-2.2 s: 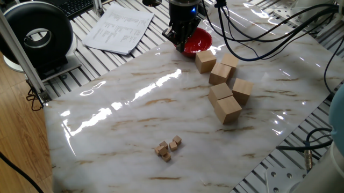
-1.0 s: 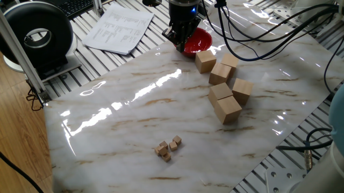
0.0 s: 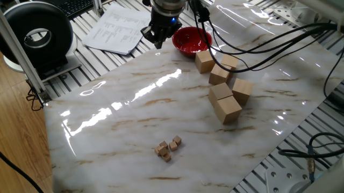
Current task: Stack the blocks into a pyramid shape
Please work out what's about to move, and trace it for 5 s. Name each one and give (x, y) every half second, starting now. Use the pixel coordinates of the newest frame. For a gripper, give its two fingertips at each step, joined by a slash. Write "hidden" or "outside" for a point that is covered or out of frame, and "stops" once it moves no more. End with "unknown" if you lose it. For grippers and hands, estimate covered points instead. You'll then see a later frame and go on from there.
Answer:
gripper: (156, 47)/(157, 47) (153, 45)/(153, 44) (148, 38)/(148, 38) (140, 26)/(140, 26) (145, 35)/(145, 35) (156, 47)/(156, 47) (168, 59)/(169, 59) (171, 64)/(171, 64) (168, 71)/(168, 71) (166, 81)/(166, 80) (164, 91)/(164, 91)

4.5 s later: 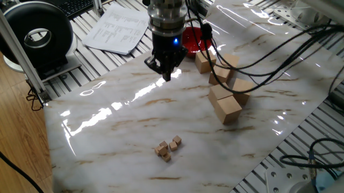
gripper: (166, 80)/(166, 80) (164, 91)/(164, 91) (165, 99)/(165, 99) (166, 94)/(166, 94) (171, 81)/(171, 80) (176, 86)/(176, 85) (173, 91)/(173, 91) (182, 83)/(182, 83) (184, 82)/(184, 82) (173, 76)/(173, 76) (166, 72)/(166, 71)

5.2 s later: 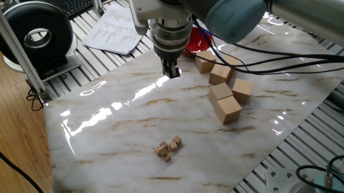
gripper: (166, 73)/(166, 73) (167, 78)/(167, 77) (164, 81)/(164, 80) (161, 83)/(161, 83) (160, 84)/(160, 83) (159, 91)/(159, 90) (167, 97)/(167, 96) (170, 98)/(170, 98) (164, 105)/(164, 105) (168, 115)/(168, 115) (169, 119)/(169, 119)

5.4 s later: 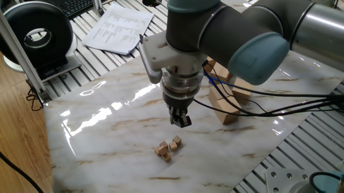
gripper: (173, 121)/(173, 121) (179, 125)/(179, 124) (180, 122)/(180, 121) (175, 120)/(175, 119) (173, 125)/(173, 124) (175, 130)/(175, 129) (179, 134)/(179, 134) (182, 139)/(181, 138) (181, 145)/(179, 140) (180, 142)/(176, 136) (182, 138)/(176, 131)

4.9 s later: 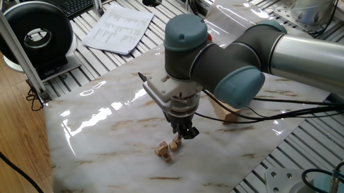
gripper: (181, 138)/(176, 131) (182, 141)/(175, 135) (180, 141)/(174, 135) (178, 140)/(172, 134) (177, 139)/(172, 134) (176, 142)/(171, 137) (176, 141)/(173, 138) (175, 138)/(174, 136) (175, 134)/(174, 133) (176, 130)/(175, 129) (178, 132)/(175, 128)

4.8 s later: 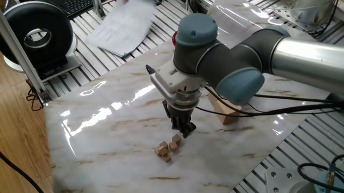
small wooden cube: (176, 139) (176, 139) (176, 139) (176, 139) (176, 139) (177, 141) (178, 142) (178, 141) (178, 137) (178, 133) (177, 127)
gripper: (177, 130)/(175, 128) (183, 136)/(173, 123) (179, 138)/(169, 127) (180, 142)/(170, 131) (184, 145)/(174, 134) (185, 149)/(176, 137) (182, 146)/(177, 140) (180, 144)/(177, 140) (179, 141)/(177, 137) (180, 135)/(177, 132) (179, 129)/(177, 126)

